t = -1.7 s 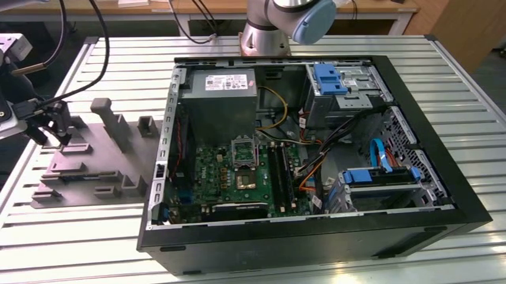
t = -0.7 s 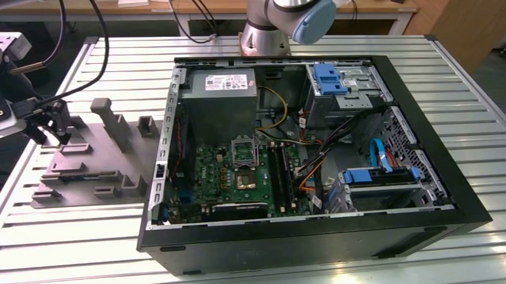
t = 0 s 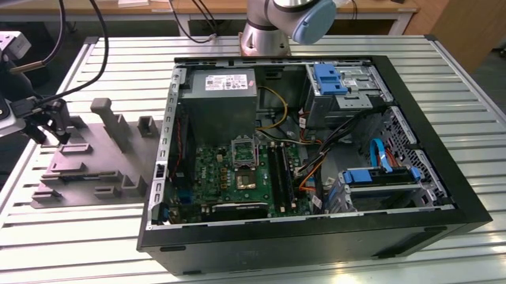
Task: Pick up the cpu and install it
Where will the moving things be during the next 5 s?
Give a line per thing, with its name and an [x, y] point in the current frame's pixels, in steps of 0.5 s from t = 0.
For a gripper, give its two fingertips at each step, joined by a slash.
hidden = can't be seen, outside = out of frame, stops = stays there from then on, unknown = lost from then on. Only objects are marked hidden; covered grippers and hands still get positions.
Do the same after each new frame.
CPU chip: [51, 146] [50, 145] [50, 145] [50, 145] [49, 144] [49, 144] [47, 143] [46, 141] [45, 141] [44, 139] [42, 138]
gripper: [66, 147]/[46, 147] [65, 146]/[45, 147] [65, 146]/[45, 147] [65, 146]/[45, 147] [64, 145]/[44, 146] [64, 145]/[44, 146] [64, 145]/[44, 145] [62, 143]/[42, 144] [61, 142]/[41, 143] [60, 140]/[39, 141] [58, 138]/[37, 139]

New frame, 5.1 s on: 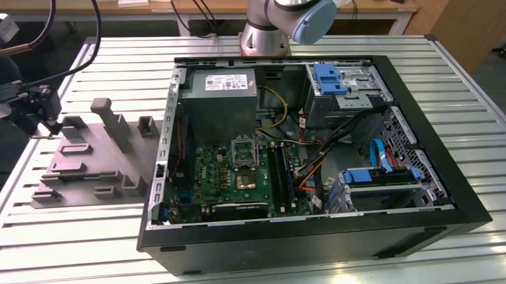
CPU chip: [41, 137] [39, 135] [37, 134] [36, 133] [35, 132] [34, 132] stops
gripper: [57, 138]/[37, 139] [56, 136]/[35, 137] [54, 134]/[33, 135] [53, 133]/[32, 134] [53, 133]/[31, 134] [52, 132]/[31, 133] stops

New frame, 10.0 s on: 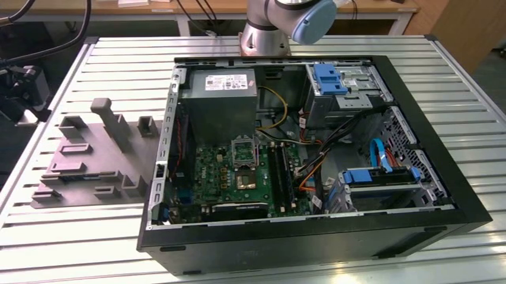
CPU chip: [26, 124] [25, 123] [24, 122] [23, 121] [23, 120] [22, 119] [22, 119] stops
gripper: [45, 124]/[23, 125] [44, 124]/[22, 125] [44, 123]/[21, 124] [43, 122]/[20, 123] [41, 121]/[18, 121] [40, 120]/[18, 121] [40, 119]/[17, 120] [39, 119]/[16, 120] stops

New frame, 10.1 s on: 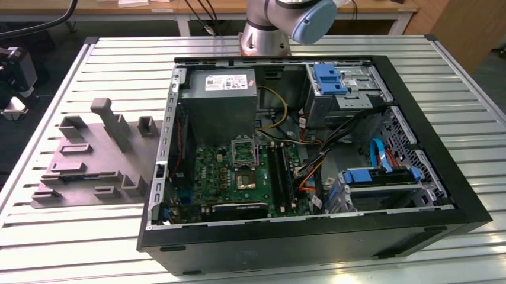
CPU chip: [13, 111] [12, 110] [10, 108] [8, 104] [5, 100] [2, 97] [1, 95] [0, 94] [1, 94] stops
gripper: [33, 112]/[9, 113] [32, 112]/[9, 112] [30, 110]/[7, 110] [27, 106]/[3, 107] [22, 101]/outside [19, 98]/outside [17, 95]/outside [17, 95]/outside [18, 95]/outside [21, 95]/outside [22, 95]/outside

